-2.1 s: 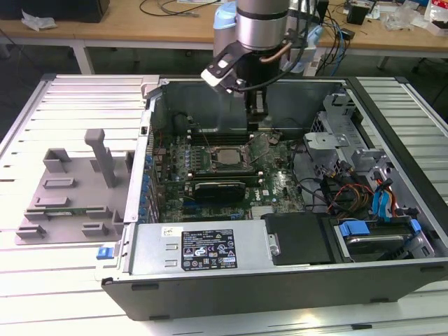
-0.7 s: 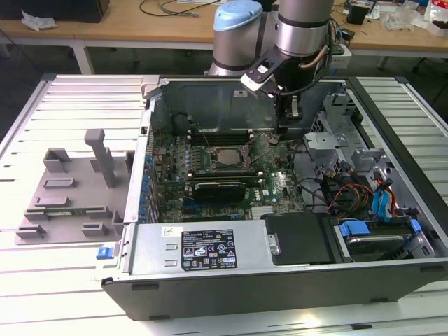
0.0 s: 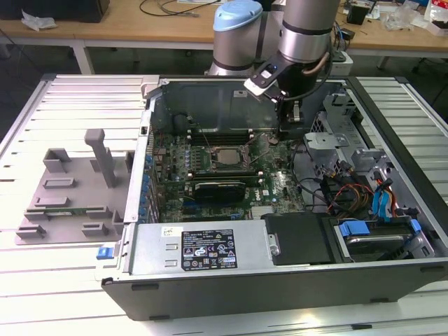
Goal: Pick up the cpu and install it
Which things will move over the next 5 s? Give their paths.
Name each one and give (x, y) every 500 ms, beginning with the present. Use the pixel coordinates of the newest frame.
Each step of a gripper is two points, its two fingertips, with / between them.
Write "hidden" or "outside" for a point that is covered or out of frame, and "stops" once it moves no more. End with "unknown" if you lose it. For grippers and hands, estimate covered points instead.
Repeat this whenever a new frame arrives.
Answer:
metal CPU socket retention frame: (258, 148) (258, 148) (258, 148) (257, 147) (257, 147) (248, 150) (238, 154) (229, 157) stops
gripper: (281, 137)/(280, 137) (279, 142)/(279, 141) (278, 145)/(278, 144) (275, 144)/(275, 144) (271, 144)/(271, 143) (264, 143)/(264, 143) (252, 142)/(252, 142) (244, 142)/(244, 142) (241, 142)/(241, 142) (238, 146)/(238, 145) (235, 148)/(235, 148)

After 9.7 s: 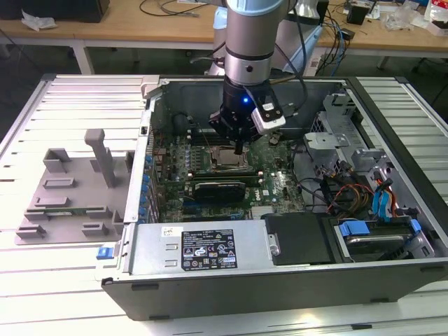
gripper: (238, 153)/(238, 153) (236, 154)/(236, 154) (236, 154)/(236, 154) (232, 154)/(232, 154) (225, 155)/(225, 155) (220, 156)/(219, 156) (216, 158)/(216, 158) stops

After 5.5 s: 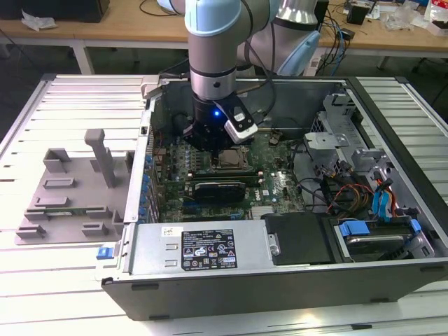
gripper: (215, 162)/(215, 162) (215, 162)/(215, 162) (215, 159)/(215, 159) (215, 154)/(215, 154) (215, 153)/(215, 153) (222, 152)/(222, 152) (231, 152)/(231, 152) (232, 148)/(232, 148) stops

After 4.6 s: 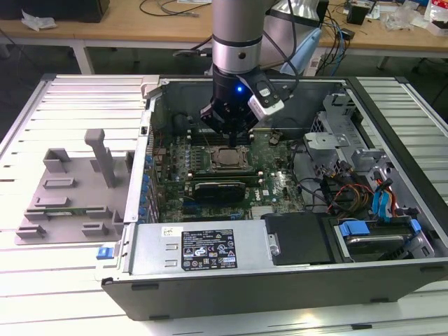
gripper: (232, 146)/(232, 146) (232, 146)/(232, 146) (232, 142)/(232, 142) (233, 140)/(232, 140) (230, 140)/(230, 140) (218, 140)/(218, 140) (206, 141)/(206, 141) (198, 141)/(197, 141) (197, 135)/(196, 135) stops

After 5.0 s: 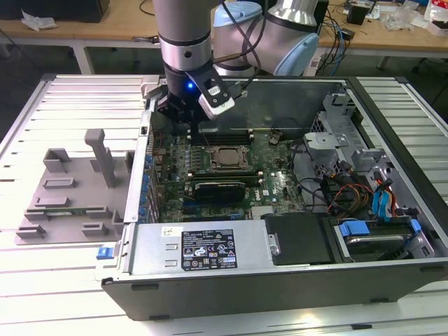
thin metal socket lever: (204, 136) (204, 136) (207, 136) (211, 135) (218, 138) (225, 140) stops
gripper: (195, 134)/(195, 134) (194, 130)/(194, 130) (200, 130)/(200, 130) (207, 130)/(207, 130) (212, 130)/(211, 130) (213, 131)/(212, 131) (214, 132)/(214, 132) (216, 134)/(216, 134) (217, 134)/(217, 134) (219, 135)/(218, 135) (221, 137)/(220, 137)

